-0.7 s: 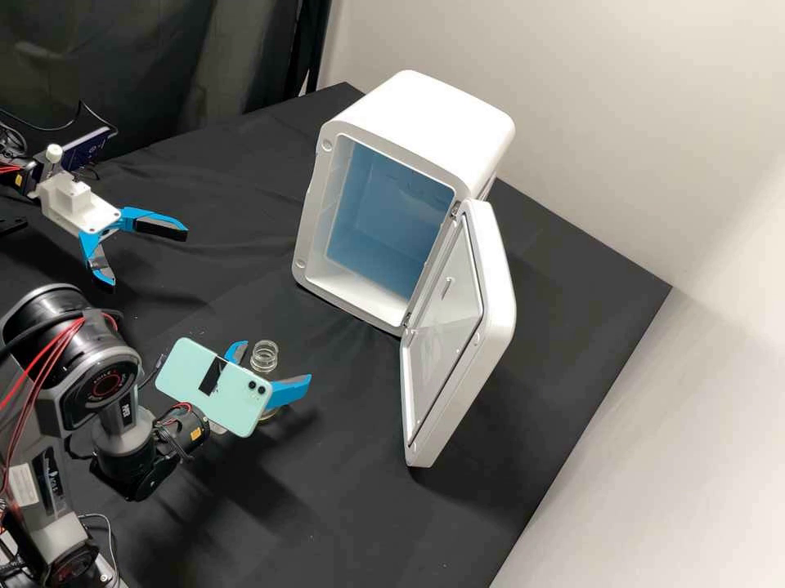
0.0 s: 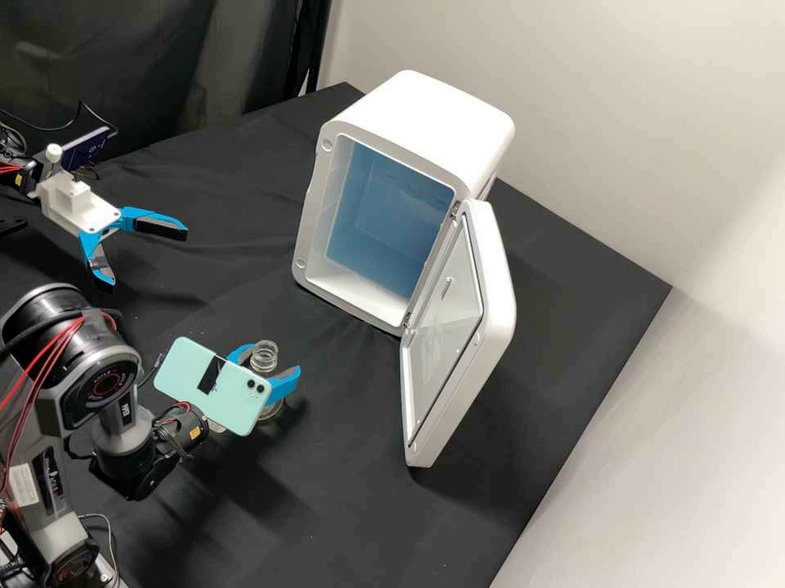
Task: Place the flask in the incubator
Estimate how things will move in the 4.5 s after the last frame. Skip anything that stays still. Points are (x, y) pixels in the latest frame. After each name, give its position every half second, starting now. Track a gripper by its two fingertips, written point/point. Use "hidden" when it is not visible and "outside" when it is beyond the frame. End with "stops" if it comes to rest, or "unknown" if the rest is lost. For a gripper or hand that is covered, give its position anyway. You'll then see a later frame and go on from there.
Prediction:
clear glass flask: (265, 385) (263, 383) (261, 381) (262, 381) (271, 370) (289, 351) (294, 345) (291, 344) (290, 343) (305, 328)
robot's left gripper: (107, 278)/(179, 229) (128, 262)/(187, 212) (131, 259)/(188, 209) (130, 260)/(187, 210) (127, 262)/(187, 212) (126, 264)/(186, 214) (124, 265)/(186, 215) (123, 276)/(187, 228) (132, 286)/(194, 236) (132, 294)/(195, 242)
robot's right gripper: (279, 384) (275, 381) (275, 380) (301, 347) (307, 342) (302, 344) (346, 314) (384, 256) (390, 243) (396, 246)

